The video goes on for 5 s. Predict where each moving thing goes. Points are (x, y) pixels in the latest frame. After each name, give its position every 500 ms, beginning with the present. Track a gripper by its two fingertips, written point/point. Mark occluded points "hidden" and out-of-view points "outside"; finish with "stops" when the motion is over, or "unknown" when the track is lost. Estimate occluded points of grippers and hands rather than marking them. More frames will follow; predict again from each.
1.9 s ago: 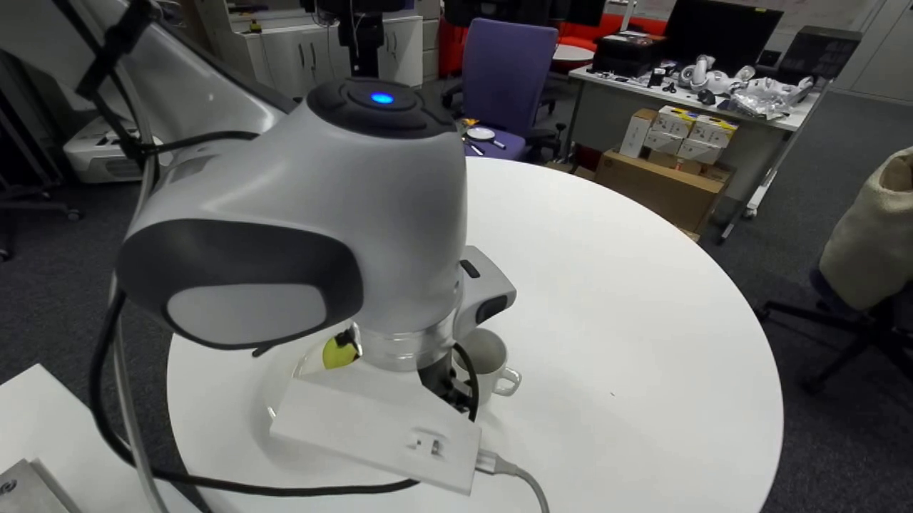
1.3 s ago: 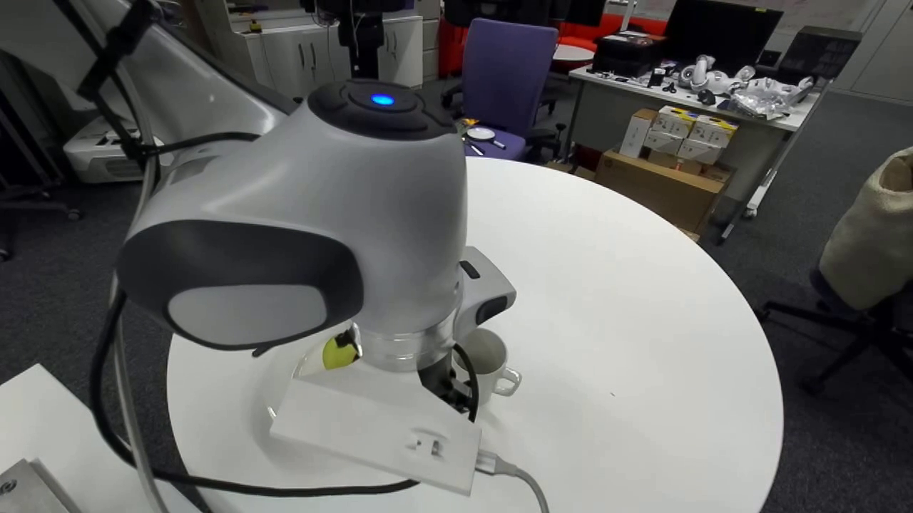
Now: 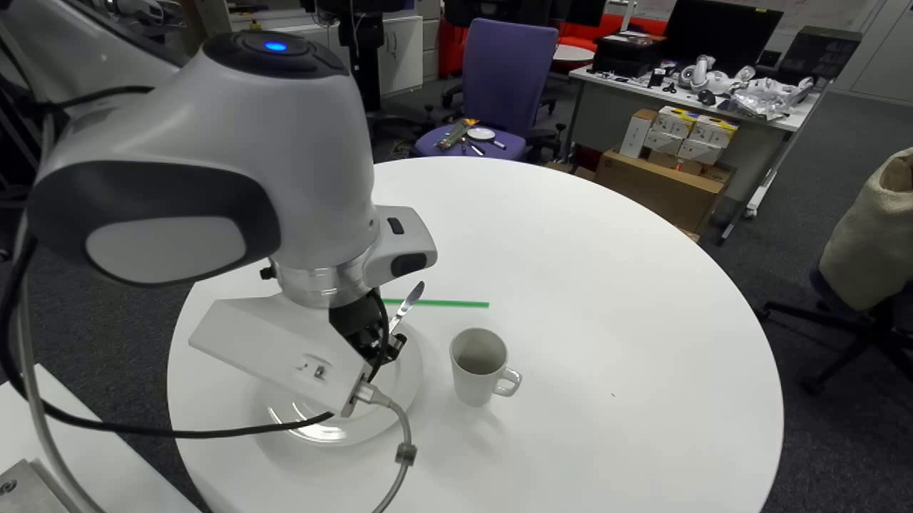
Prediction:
metal table knife: (378, 345) (379, 357) (378, 371) (376, 381) (376, 388) (381, 394) (388, 399) (401, 397) (408, 395) stops
gripper: (364, 372)/(356, 369) (371, 377)/(365, 373) (370, 390)/(363, 387) (369, 402)/(362, 399) (368, 410)/(361, 407) (374, 417)/(367, 414) (380, 421)/(373, 419) (394, 418)/(387, 415) (401, 415)/(394, 413) stops

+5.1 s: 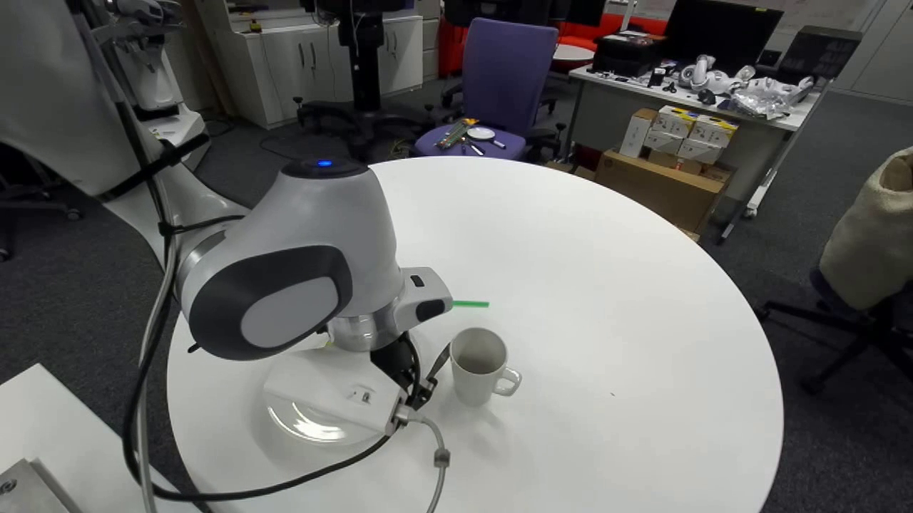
gripper: (404, 421)/(397, 419) (396, 438)/(390, 436) (396, 443)/(389, 441) (401, 454)/(395, 452) (405, 455)/(398, 453) (409, 450)/(397, 446) (429, 452)/(387, 438) (444, 444)/(389, 427) (443, 417)/(391, 396) (440, 400)/(392, 374) (447, 414)/(395, 390)

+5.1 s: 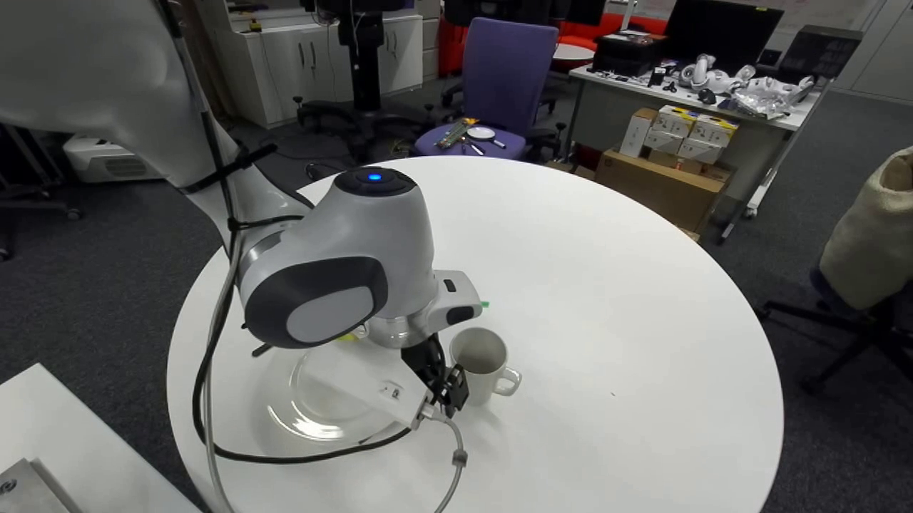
gripper: (447, 413)/(395, 390) (446, 414)/(395, 391) (455, 418)/(411, 385) (455, 435)/(416, 394) (446, 430)/(417, 381) (457, 422)/(428, 373) (466, 407)/(433, 363) (481, 390)/(443, 349) (493, 373)/(441, 341) (564, 340)/(498, 327) (535, 337)/(476, 332)

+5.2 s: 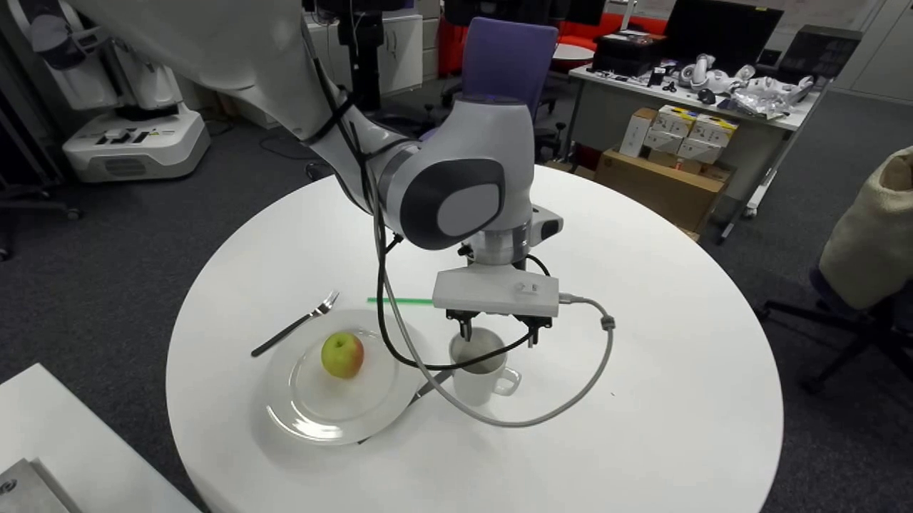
white mug: (482, 366) (482, 366) (482, 366) (482, 365) (481, 363) (485, 361) (494, 357) (495, 351) (489, 348) (490, 349) (514, 366)
gripper: (529, 344)/(472, 340) (531, 345)/(473, 340) (533, 353)/(476, 347) (548, 354)/(491, 348) (551, 363)/(496, 356) (548, 367)/(501, 360) (536, 364)/(520, 361) (529, 355)/(521, 353) (522, 349)/(517, 347) (516, 348)/(513, 346) (538, 363)/(534, 361)

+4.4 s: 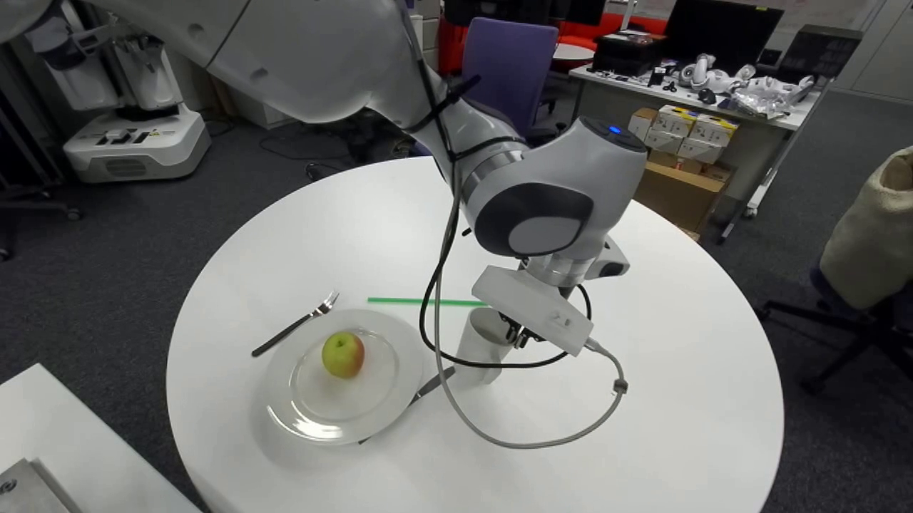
white mug: (485, 346) (509, 362) (532, 377) (538, 380) (541, 382) stops
gripper: (517, 348)/(513, 345) (530, 359)/(526, 357) (565, 372)/(561, 370) (569, 378)/(565, 375) (571, 386)/(567, 383) (584, 393)/(553, 371) (610, 370)/(553, 335) (563, 338)/(509, 310) (486, 346)/(441, 319) (486, 359)/(451, 327) (479, 388)/(449, 352)

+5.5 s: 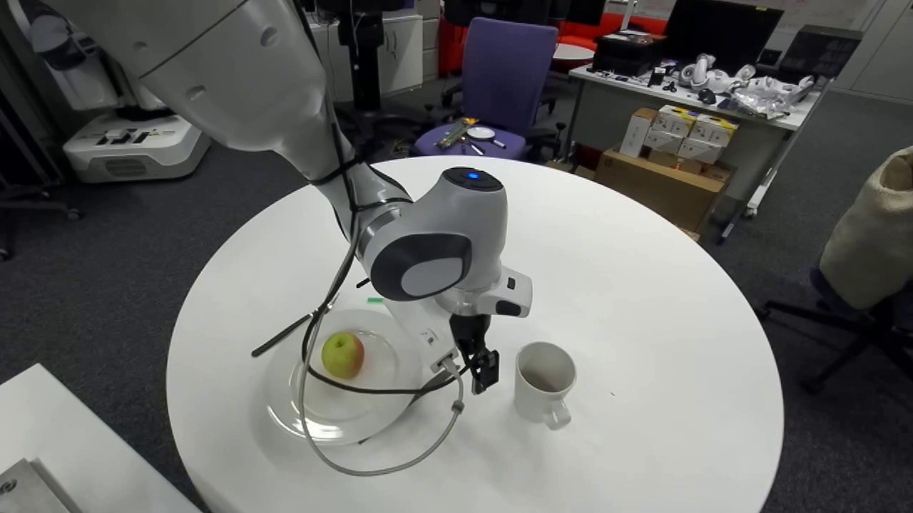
metal table knife: (409, 403) (409, 403) (409, 403) (409, 403) (407, 403) (408, 402) (413, 402) (418, 402) (427, 406) (444, 416) (451, 421)
gripper: (478, 390)/(448, 354) (476, 392)/(447, 356) (466, 398)/(439, 361) (461, 394)/(445, 371) (460, 386)/(452, 374) (461, 385)/(456, 378) (464, 380)/(463, 380) (465, 378)/(465, 378) (468, 373)/(468, 373) (467, 368)/(467, 368) (476, 373)/(460, 359)

